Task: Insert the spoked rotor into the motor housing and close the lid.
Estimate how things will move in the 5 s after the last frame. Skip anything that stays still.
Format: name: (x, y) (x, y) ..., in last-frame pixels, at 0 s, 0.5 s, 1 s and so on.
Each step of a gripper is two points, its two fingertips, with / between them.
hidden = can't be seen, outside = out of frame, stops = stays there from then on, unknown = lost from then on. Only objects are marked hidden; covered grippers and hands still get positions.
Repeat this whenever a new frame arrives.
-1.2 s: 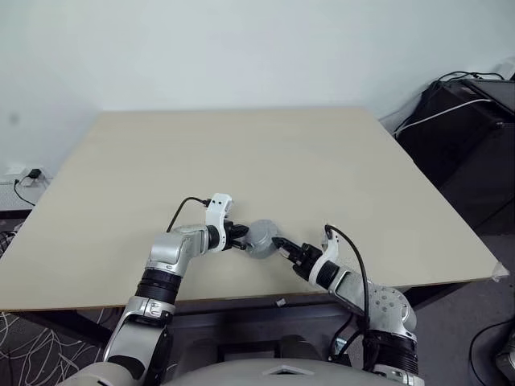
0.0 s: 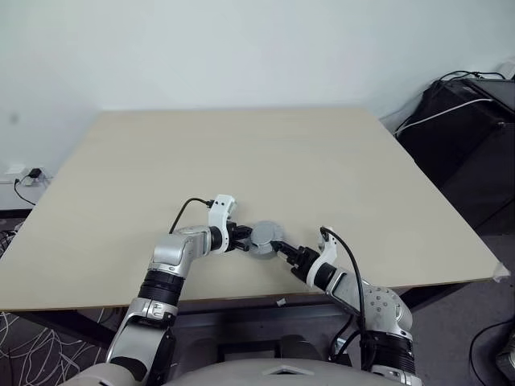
grey round motor housing with lid: (266, 239) (264, 238) (261, 237) (252, 227) (239, 226) (226, 235) (226, 239) (221, 236) (201, 228) (180, 207) (176, 198)
left gripper: (253, 230)/(253, 245) (239, 226)/(239, 246) (221, 221)/(222, 247) (226, 235)/(225, 248) (225, 236)/(227, 250) (220, 230)/(224, 248) (219, 229)/(220, 244) (214, 229)/(216, 242) (193, 221)/(196, 234) (172, 200)/(176, 213) (169, 190)/(171, 204)
right gripper: (270, 242)/(273, 251) (269, 239)/(273, 249) (269, 236)/(273, 247) (261, 227)/(265, 237) (249, 224)/(254, 235) (239, 232)/(245, 244) (239, 235)/(245, 247) (241, 234)/(248, 246) (257, 236)/(262, 245) (265, 239)/(285, 231) (270, 239)/(298, 225)

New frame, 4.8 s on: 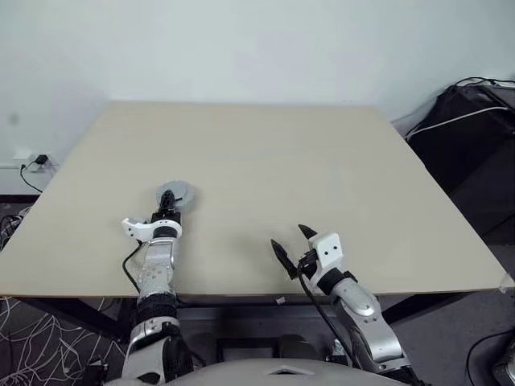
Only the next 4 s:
grey round motor housing with lid: (175, 197) (178, 200) (180, 203) (181, 207) stops
left gripper: (169, 190)/(171, 203) (170, 191)/(171, 205) (171, 192)/(171, 207) (169, 209)/(169, 222) (169, 221)/(183, 230) (171, 224)/(204, 228) (168, 225)/(203, 228) (161, 230)/(197, 230) (164, 233)/(198, 233)
right gripper: (270, 239)/(298, 224) (270, 240)/(297, 226) (269, 241)/(297, 227) (269, 242)/(296, 228) (282, 238)/(312, 227) (299, 233)/(333, 225) (306, 238)/(339, 231) stops

